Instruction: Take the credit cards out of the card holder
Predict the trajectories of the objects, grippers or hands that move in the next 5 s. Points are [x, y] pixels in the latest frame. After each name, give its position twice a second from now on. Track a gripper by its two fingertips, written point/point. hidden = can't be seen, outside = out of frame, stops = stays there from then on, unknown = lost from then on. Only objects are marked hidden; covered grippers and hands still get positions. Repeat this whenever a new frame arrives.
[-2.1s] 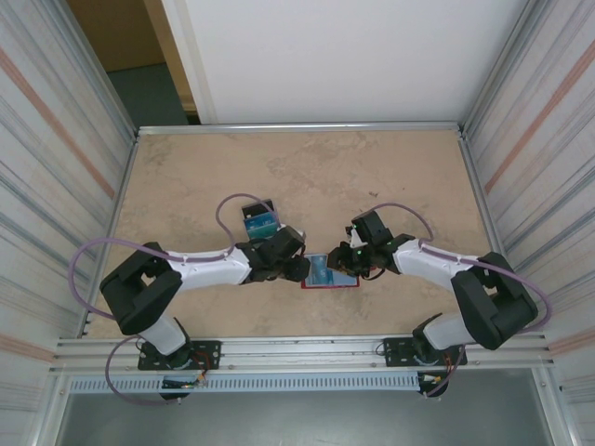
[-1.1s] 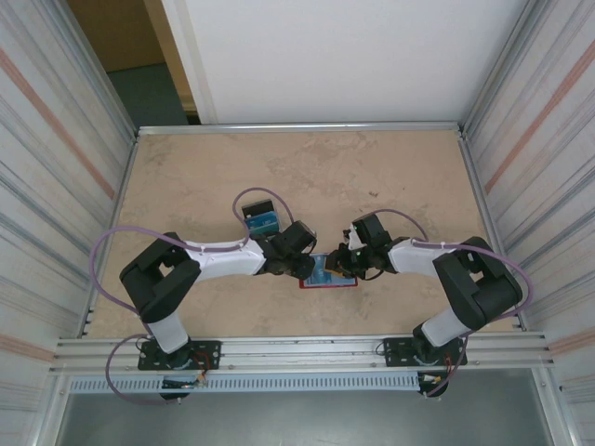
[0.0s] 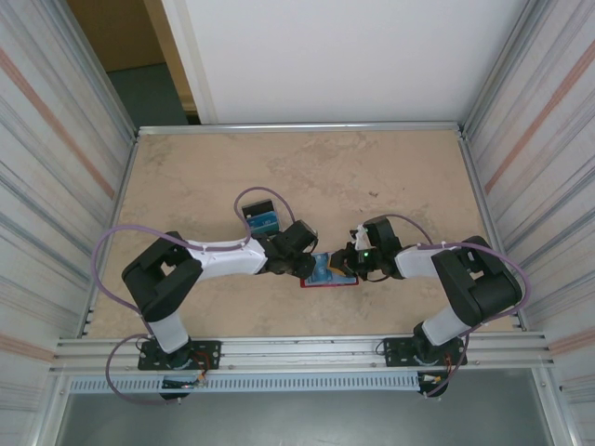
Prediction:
blue credit card: [319, 268] [322, 267] [326, 267] [331, 266] [332, 266] [332, 265] [336, 265] [341, 265] [345, 262] [337, 248] [316, 246]
robot's left gripper: [302, 264]/[310, 267] [302, 264]/[310, 267] [302, 263]/[310, 266] [299, 260]/[309, 265] [314, 256]/[323, 260] [318, 262]/[322, 264] [319, 264]/[323, 265] [320, 263]/[324, 265] [315, 261]/[324, 265] [293, 231]/[311, 242] [288, 229]/[297, 245]
robot's right gripper: [328, 264]/[329, 265] [331, 263]/[331, 263] [337, 263]/[337, 263] [340, 262]/[340, 262] [342, 263]/[342, 263] [342, 261]/[343, 262] [335, 260]/[339, 262] [338, 261]/[338, 261] [350, 257]/[350, 257] [340, 244]/[340, 244] [316, 245]/[316, 245]

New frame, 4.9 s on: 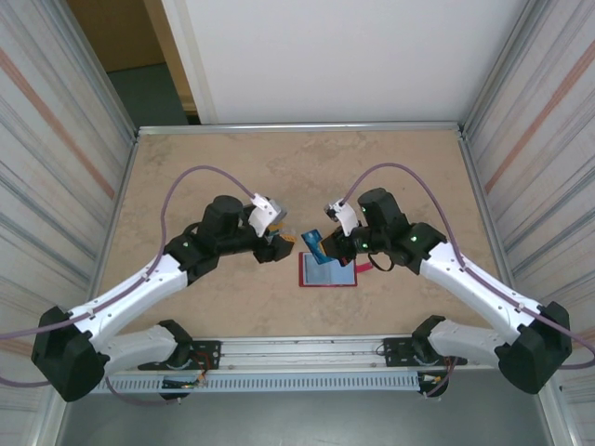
blue credit card: [317, 246] [310, 245] [304, 244] [299, 231] [301, 224] [304, 230] [306, 240] [308, 245] [305, 243] [294, 235] [278, 226]
robot's left gripper: [284, 225]/[296, 241] [299, 251]/[301, 257] [298, 252]/[298, 252] [287, 232]/[287, 232] [293, 226]/[293, 226] [291, 225]/[296, 234] [287, 219]/[294, 240] [302, 233]/[303, 247] [305, 246]/[305, 247] [279, 226]/[279, 226] [256, 212]/[256, 212]
robot's right gripper: [319, 243]/[319, 243] [307, 254]/[307, 253] [314, 246]/[322, 235] [322, 230]/[331, 222] [309, 229]/[314, 219] [310, 226]/[310, 226] [316, 238]/[316, 238] [312, 245]/[312, 244] [312, 247]/[315, 240] [316, 236]/[339, 217] [327, 222]/[356, 209]

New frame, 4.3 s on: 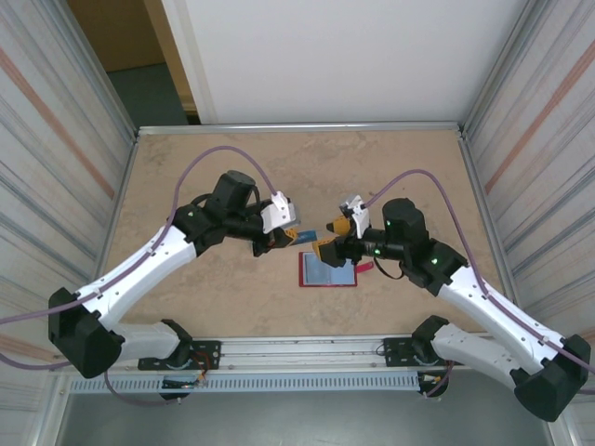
blue credit card: [300, 238] [284, 230] [268, 222] [261, 217] stops
robot's left gripper: [297, 237]/[297, 237] [260, 214]/[260, 214] [256, 217]/[256, 217] [261, 214]/[261, 214] [261, 214]/[263, 218] [258, 203]/[267, 219] [228, 197]/[256, 217] [210, 205]/[242, 212] stops
robot's right gripper: [314, 242]/[328, 225] [322, 228]/[348, 213] [330, 220]/[360, 207] [332, 219]/[361, 207] [330, 220]/[359, 208] [319, 222]/[350, 215] [314, 254]/[334, 249] [306, 267]/[318, 263] [303, 274]/[316, 270] [307, 273]/[319, 270] [310, 272]/[319, 270]

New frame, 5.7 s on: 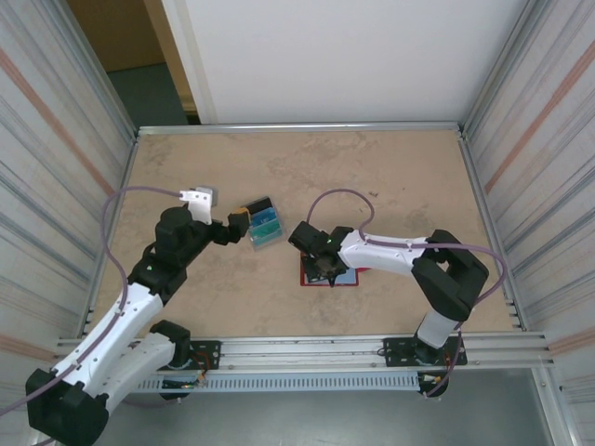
robot's left gripper: [212, 203]/[245, 210] [232, 202]/[264, 216] [247, 210]/[279, 228] [274, 233]/[302, 255] [294, 241]/[321, 261] [294, 243]/[320, 261] [295, 242]/[321, 260] [293, 241]/[320, 260] [293, 241]/[320, 260] [292, 241]/[318, 260] [290, 244]/[316, 263]
robot's right gripper: [316, 270]/[319, 269] [331, 266]/[335, 265] [352, 261]/[360, 262] [362, 259]/[369, 261] [342, 258]/[350, 260] [338, 259]/[343, 261] [338, 261]/[343, 262] [337, 263]/[340, 264] [336, 265]/[338, 266] [333, 264]/[335, 265] [331, 266]/[331, 266]

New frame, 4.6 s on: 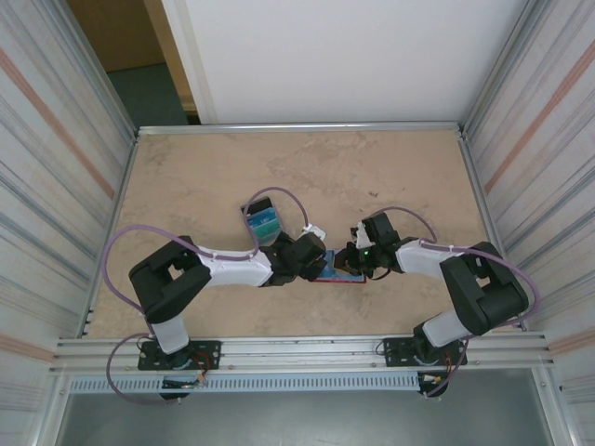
blue credit card: [327, 264] [324, 266] [324, 266] [325, 266] [326, 265] [328, 264] [329, 262] [328, 263] [329, 261] [344, 258] [338, 248]
robot's left gripper: [292, 242]/[318, 260] [289, 245]/[316, 264] [287, 249]/[314, 267] [284, 247]/[311, 265] [284, 245]/[311, 264] [296, 242]/[321, 262] [294, 243]/[319, 262] [295, 243]/[320, 262] [294, 243]/[320, 262] [290, 242]/[316, 261] [282, 223]/[312, 242]
robot's right gripper: [333, 264]/[335, 265] [331, 266]/[331, 266] [332, 266]/[332, 266] [336, 265]/[336, 265] [336, 261]/[336, 261] [337, 260]/[337, 260] [338, 261]/[339, 261] [334, 261]/[337, 263] [336, 259]/[336, 260] [351, 258]/[351, 258] [343, 245]/[344, 245]

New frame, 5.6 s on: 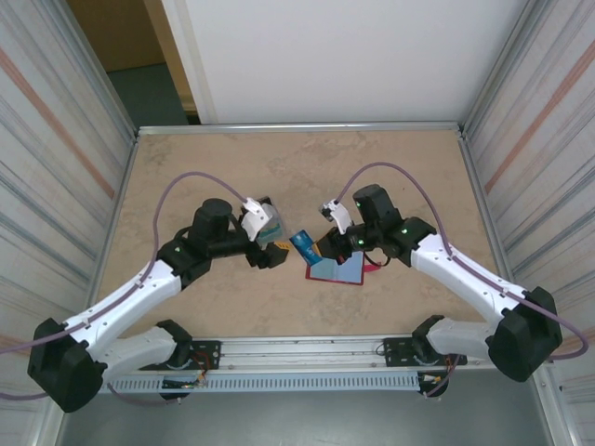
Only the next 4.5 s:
blue credit card: [306, 248] [301, 255] [294, 245] [291, 230] [290, 223] [295, 228] [299, 237] [300, 245] [286, 226] [269, 210]
robot's left gripper: [277, 225]/[291, 247] [300, 250]/[300, 253] [293, 245]/[293, 245] [287, 228]/[287, 228] [286, 221]/[286, 221] [279, 216]/[291, 232] [287, 220]/[296, 242] [296, 246]/[296, 246] [282, 227]/[282, 227] [267, 213]/[267, 213]
robot's right gripper: [313, 245]/[314, 245] [306, 251]/[306, 251] [312, 244]/[318, 235] [300, 230]/[309, 223] [296, 225]/[296, 225] [304, 231]/[304, 231] [306, 244]/[306, 244] [307, 248]/[307, 247] [317, 242]/[336, 219] [346, 214]/[373, 207]

